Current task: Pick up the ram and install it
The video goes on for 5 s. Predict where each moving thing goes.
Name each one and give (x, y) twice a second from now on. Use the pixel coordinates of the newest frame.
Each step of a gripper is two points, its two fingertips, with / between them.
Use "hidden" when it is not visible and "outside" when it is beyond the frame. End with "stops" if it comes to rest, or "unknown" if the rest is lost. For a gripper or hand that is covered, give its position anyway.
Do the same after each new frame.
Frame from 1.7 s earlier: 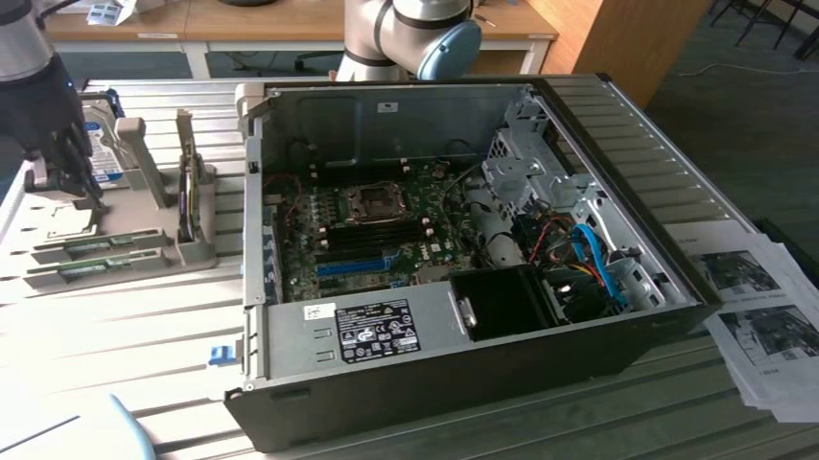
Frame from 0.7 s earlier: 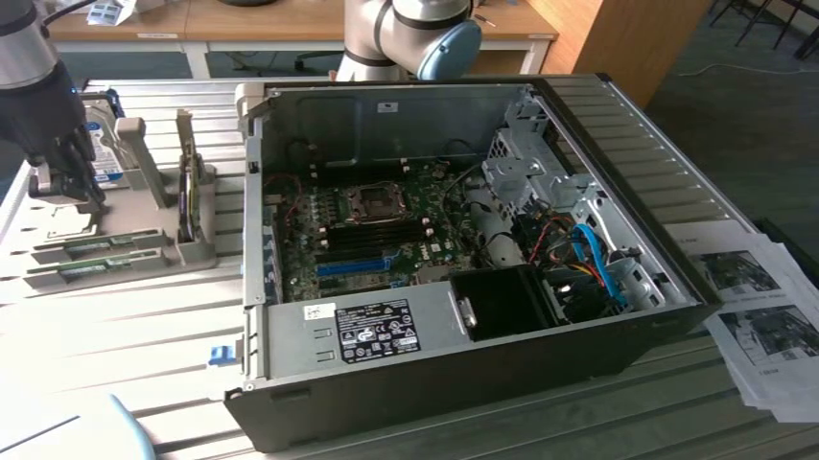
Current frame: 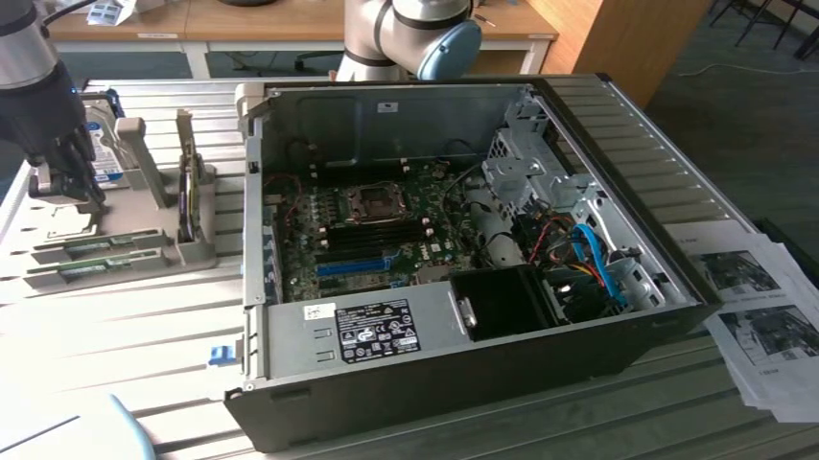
black robot gripper: (88, 212)/(93, 203) (88, 214)/(93, 205) (88, 217)/(93, 208) (86, 222)/(91, 212) (84, 227)/(89, 217) (83, 232)/(88, 222) (82, 237)/(87, 226) (82, 238)/(87, 227) (82, 239)/(87, 228) (84, 241)/(89, 231) (87, 245)/(92, 235)

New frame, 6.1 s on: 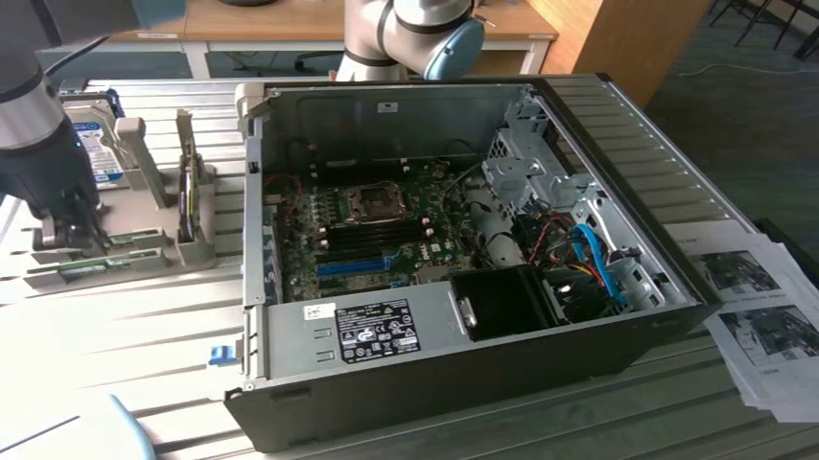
black robot gripper: (93, 254)/(99, 244) (95, 257)/(100, 246) (97, 259)/(101, 249) (98, 261)/(103, 251) (100, 263)/(104, 253) (100, 262)/(104, 252) (104, 261)/(108, 251) (107, 261)/(111, 250) stops

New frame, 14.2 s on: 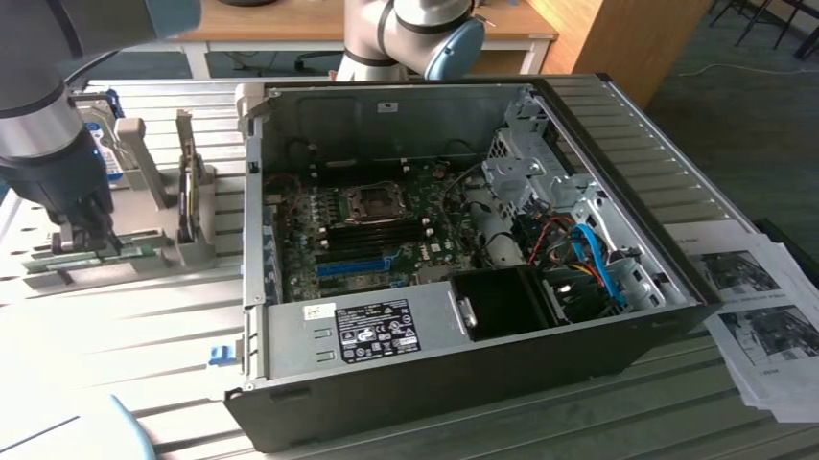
green RAM stick: (91, 258) (89, 256) (87, 253) (84, 250) (82, 248) (79, 245) (77, 243) (75, 241) (73, 238) (70, 235) (68, 231)
black robot gripper: (109, 254)/(110, 250) (107, 252)/(108, 248) (105, 249)/(106, 245) (103, 247)/(104, 244) (101, 245)/(102, 241) (99, 243)/(100, 239) (96, 240)/(98, 236) (94, 237)/(96, 233) (92, 234)/(93, 230) (90, 231)/(92, 227) (88, 228)/(89, 224)

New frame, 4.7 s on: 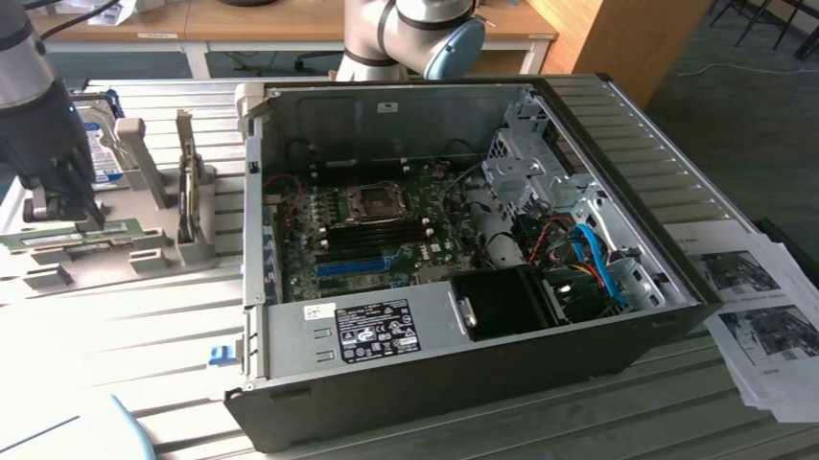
green RAM stick: (69, 234) (67, 230) (64, 226) (60, 222) (56, 217) (52, 211) (48, 204) (42, 198) (37, 190) (32, 182) (26, 174)
black robot gripper: (90, 230)/(91, 226) (86, 226)/(88, 222) (83, 222)/(85, 218) (81, 217)/(82, 213) (77, 212)/(78, 208) (73, 206)/(74, 202) (68, 199)/(69, 196) (63, 193)/(64, 189) (57, 185)/(58, 181) (51, 177)/(52, 173) (45, 168)/(47, 164)

